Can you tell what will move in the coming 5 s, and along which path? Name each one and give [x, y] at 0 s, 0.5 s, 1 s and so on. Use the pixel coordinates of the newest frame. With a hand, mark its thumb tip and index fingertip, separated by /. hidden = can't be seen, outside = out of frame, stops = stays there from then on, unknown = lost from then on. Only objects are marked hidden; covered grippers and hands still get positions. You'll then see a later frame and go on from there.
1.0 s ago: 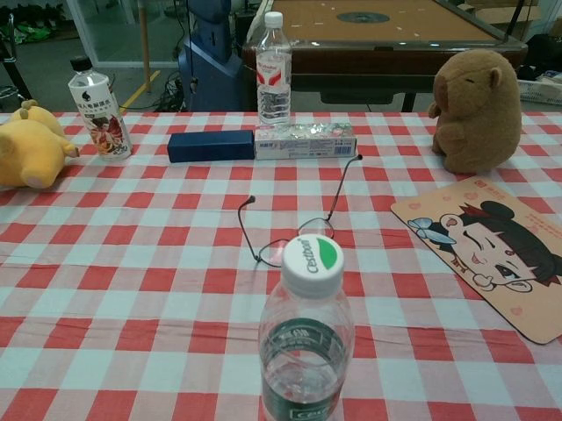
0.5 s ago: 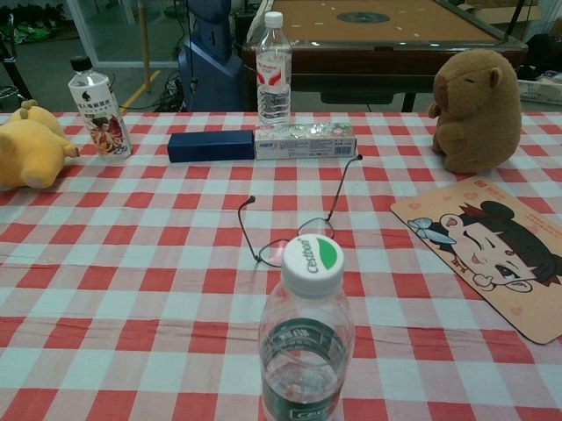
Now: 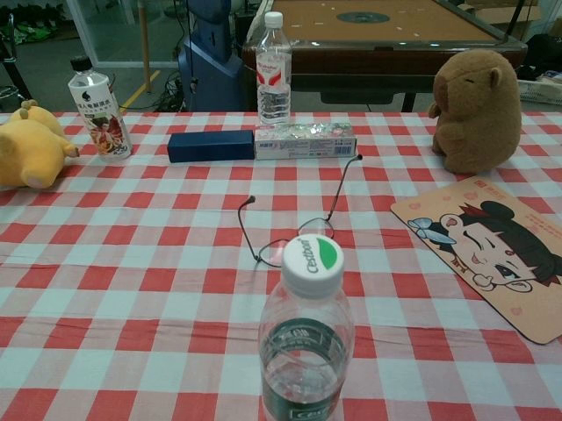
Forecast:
black thin-framed eyeglasses: [298, 225] [298, 225] [295, 224] [288, 234] [286, 239] [286, 239] [286, 239] [294, 234] [296, 243] stops
silver five-fingered robot hand: outside [467, 181]/[415, 138] [385, 207]/[342, 168] [344, 243]/[301, 207] [334, 261]/[292, 225] [323, 275]/[265, 233] [270, 282]/[211, 251] [307, 252]/[255, 213] [322, 260]/[277, 224] [326, 267]/[282, 229] [344, 224]/[297, 184]

